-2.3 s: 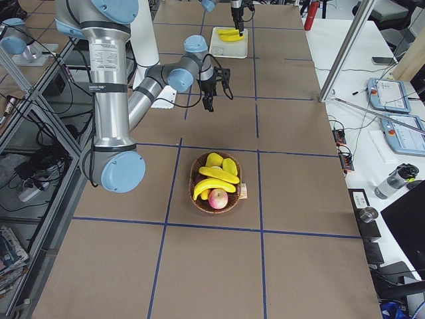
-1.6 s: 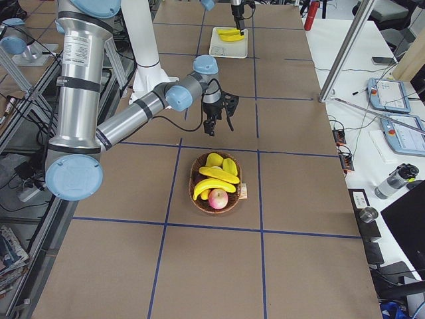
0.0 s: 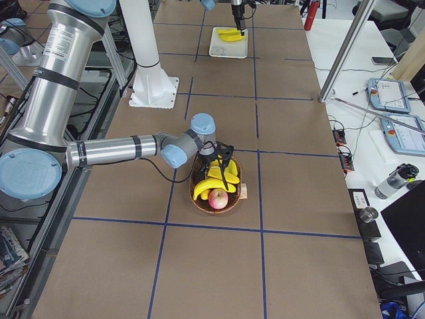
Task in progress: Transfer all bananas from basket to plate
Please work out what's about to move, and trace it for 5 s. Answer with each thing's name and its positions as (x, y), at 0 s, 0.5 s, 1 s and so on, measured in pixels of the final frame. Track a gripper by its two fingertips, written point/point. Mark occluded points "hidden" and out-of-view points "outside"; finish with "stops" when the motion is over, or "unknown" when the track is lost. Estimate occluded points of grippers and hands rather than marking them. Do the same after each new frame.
straighter yellow banana: (219, 174) (220, 174) (221, 173) (224, 169) (226, 165) (243, 115) (236, 88) (231, 67) (227, 52) (226, 47) (226, 45)
robot's left gripper: (239, 31)/(242, 36) (239, 32)/(242, 37) (239, 32)/(242, 37) (238, 32)/(242, 37) (238, 32)/(242, 37) (239, 32)/(242, 37) (240, 33)/(244, 37) (235, 38)/(239, 38) (234, 40)/(239, 36) (232, 45)/(238, 39) (228, 50)/(234, 45)
robot's right gripper: (213, 161)/(206, 178) (214, 162)/(208, 179) (214, 165)/(210, 176) (215, 164)/(212, 171) (220, 151)/(217, 159) (236, 106)/(234, 113) (230, 79)/(230, 85) (220, 62)/(221, 68) (218, 50)/(219, 56) (218, 46)/(219, 52) (217, 45)/(219, 51)

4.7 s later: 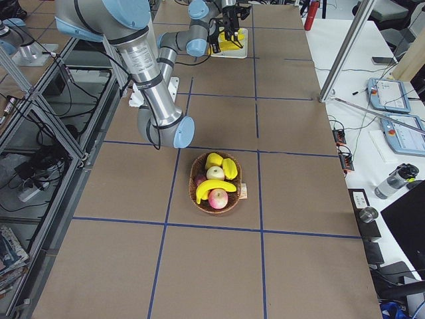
robot's left gripper: (231, 47)/(236, 42) (228, 51)/(233, 46) (229, 51)/(232, 49) (230, 51)/(232, 49) (236, 51)/(238, 49) (240, 47)/(241, 47) (237, 41)/(238, 42) (237, 42)/(239, 44) (237, 41)/(239, 44) (238, 31)/(241, 36) (239, 25)/(243, 29)
robot's right gripper: (218, 45)/(219, 52) (217, 45)/(218, 51) (216, 46)/(217, 52) (213, 40)/(216, 54) (214, 40)/(215, 56) (217, 51)/(218, 66) (218, 53)/(218, 68) (218, 53)/(218, 68) (218, 53)/(218, 68) (221, 63)/(221, 77) (222, 90)/(225, 104)

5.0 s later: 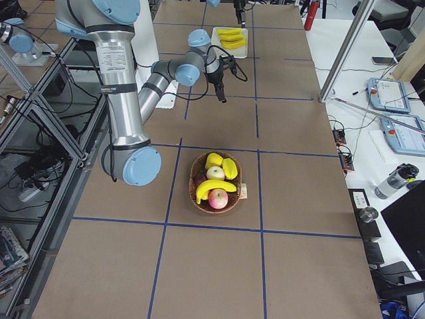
curved yellow banana: (214, 187) (214, 187) (214, 187) (214, 187) (214, 187) (214, 187) (215, 187) (215, 187) (218, 177) (228, 152) (238, 128)
robot's right gripper: (222, 88)/(225, 102) (219, 118)/(226, 129) (218, 142)/(227, 151) (215, 166)/(224, 176) (209, 179)/(218, 189) (203, 181)/(212, 192) (201, 185)/(210, 195) (203, 189)/(208, 194) (205, 180)/(209, 185) (213, 157)/(217, 164) (226, 126)/(229, 133)

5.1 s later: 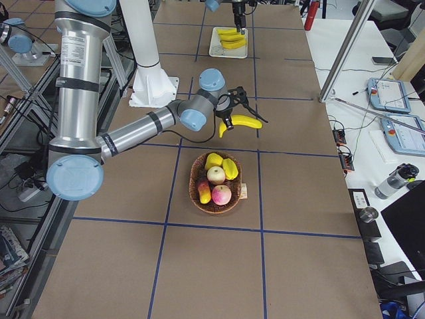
curved yellow banana: (240, 122) (237, 98) (235, 74) (232, 59) (230, 50) (229, 50) (228, 50) (228, 50) (229, 49) (232, 48) (233, 47)
robot's left gripper: (239, 34)/(243, 36) (238, 37)/(244, 38) (238, 39)/(245, 37) (238, 42)/(244, 38) (234, 47)/(241, 42) (229, 51)/(235, 46) (226, 53)/(232, 49) (228, 54)/(231, 52) (229, 54)/(231, 52) (233, 54)/(236, 54) (237, 48)/(239, 51)
robot's right gripper: (228, 118)/(231, 126) (227, 84)/(229, 92) (220, 59)/(222, 67) (217, 48)/(219, 56) (215, 46)/(217, 54) (215, 46)/(217, 53) (215, 46)/(217, 53) (214, 45)/(216, 54) (211, 38)/(214, 55) (211, 40)/(213, 57) (213, 50)/(214, 66)

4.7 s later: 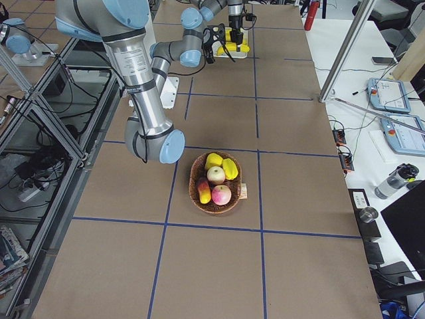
robot's left gripper: (235, 52)/(238, 53) (238, 47)/(240, 50) (238, 43)/(239, 48) (236, 44)/(237, 49) (233, 46)/(234, 51) (233, 40)/(234, 51) (239, 25)/(239, 35) (243, 6)/(242, 14) outside/(240, 0) outside outside
robot's right gripper: (212, 43)/(213, 60) (214, 52)/(215, 69) (215, 54)/(215, 71) (215, 54)/(215, 71) (215, 56)/(215, 73) (216, 58)/(217, 74) (226, 82)/(229, 96) (243, 124)/(251, 139) (243, 171)/(251, 192) (239, 191)/(244, 214) (237, 200)/(242, 224)

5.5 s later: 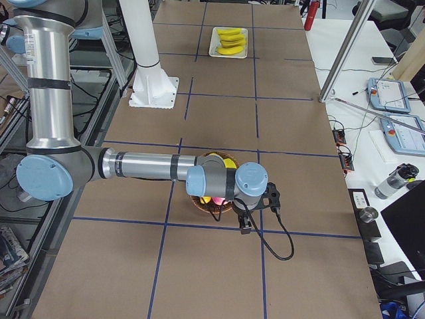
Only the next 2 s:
robot's right gripper: (238, 203)/(242, 227) (236, 209)/(240, 234) (232, 213)/(234, 237) (228, 214)/(230, 239) (228, 214)/(230, 239)

